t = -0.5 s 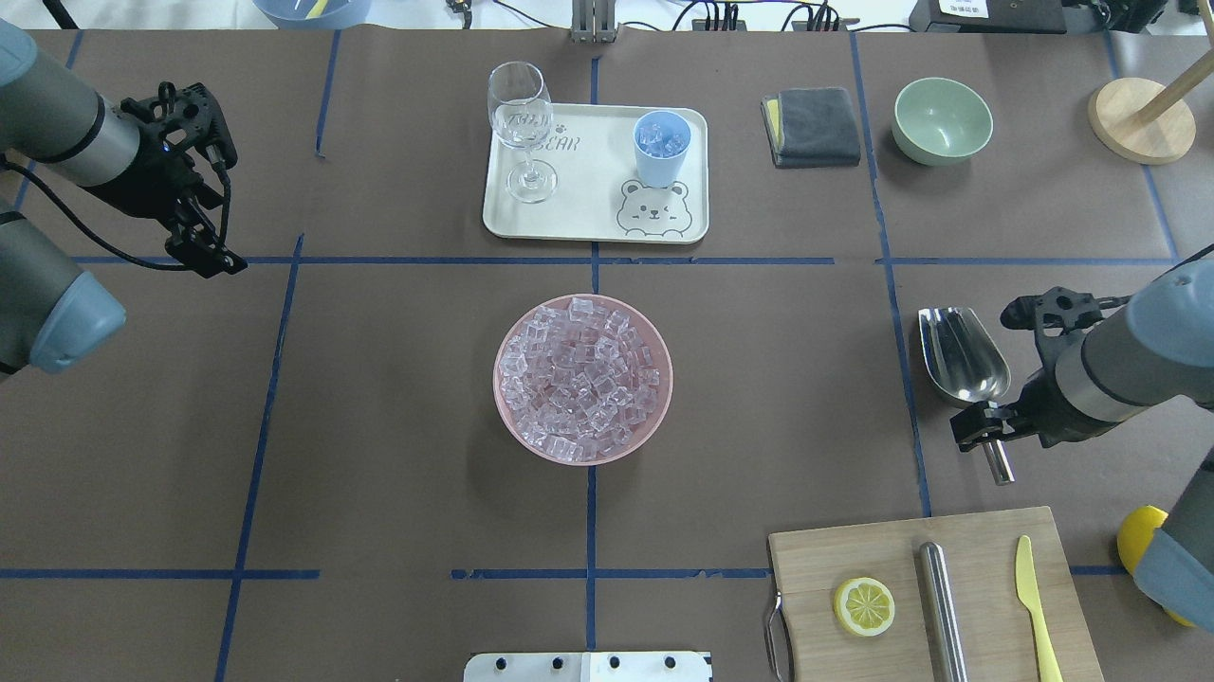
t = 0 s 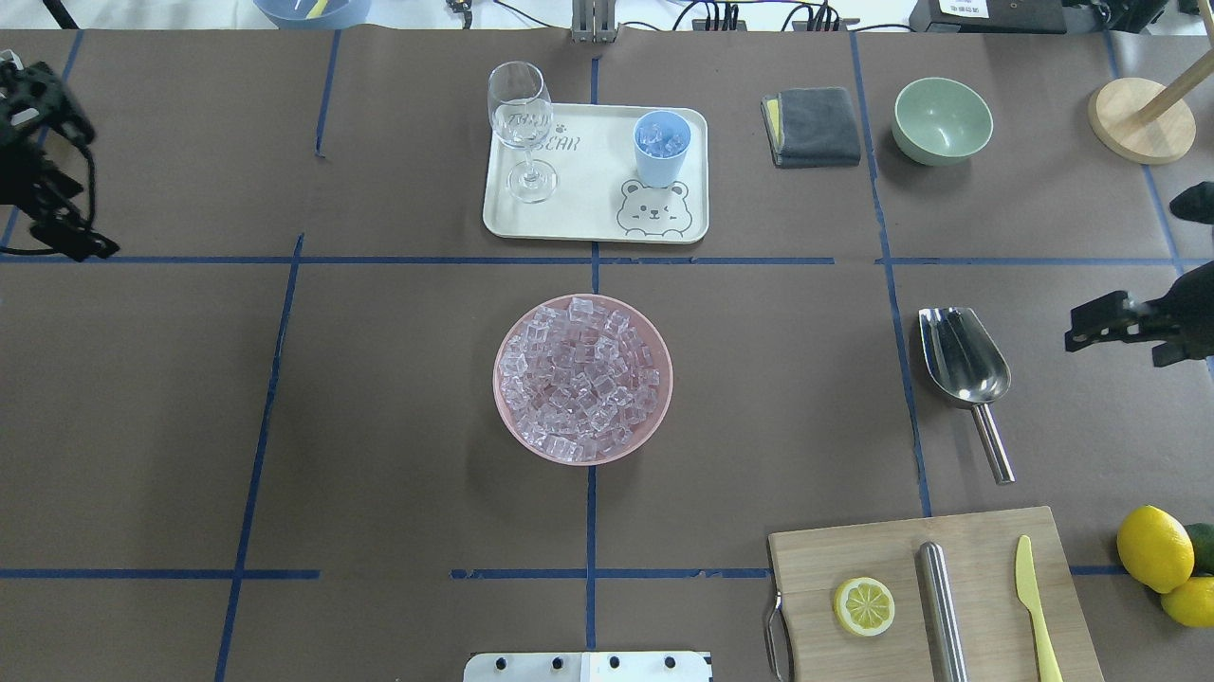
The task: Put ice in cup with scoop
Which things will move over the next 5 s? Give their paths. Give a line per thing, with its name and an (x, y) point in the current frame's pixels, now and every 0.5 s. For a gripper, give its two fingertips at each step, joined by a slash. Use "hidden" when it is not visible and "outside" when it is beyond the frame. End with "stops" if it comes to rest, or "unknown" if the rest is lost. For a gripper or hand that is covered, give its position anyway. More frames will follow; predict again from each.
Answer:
robot's left gripper: (85, 201)/(116, 255) outside outside outside outside outside outside outside outside outside outside
robot's right gripper: (1067, 347)/(1148, 360) (1177, 290)/outside outside (1205, 264)/outside outside outside outside outside outside stops

